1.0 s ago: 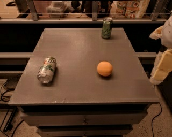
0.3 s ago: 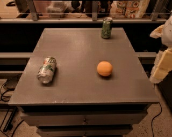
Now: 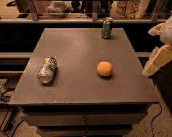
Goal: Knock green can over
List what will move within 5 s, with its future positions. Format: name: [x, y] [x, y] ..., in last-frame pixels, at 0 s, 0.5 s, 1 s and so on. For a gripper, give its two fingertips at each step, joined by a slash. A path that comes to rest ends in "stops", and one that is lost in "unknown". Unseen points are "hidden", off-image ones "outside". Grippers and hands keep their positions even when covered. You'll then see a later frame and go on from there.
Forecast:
green can: [107, 28] [107, 28] [107, 28] [107, 28] [107, 28] [107, 28] [107, 28] [106, 28] [104, 28] [101, 27] [96, 29]
robot gripper: [145, 73]/[149, 32] [133, 61]/[145, 27] [124, 47]/[141, 22] [121, 45]/[138, 23] [112, 39]/[131, 23] [106, 35]/[124, 23] [101, 33]/[116, 24] [98, 31]/[110, 24] [98, 27]/[102, 24] [95, 27]/[99, 24] [91, 32]/[94, 28]

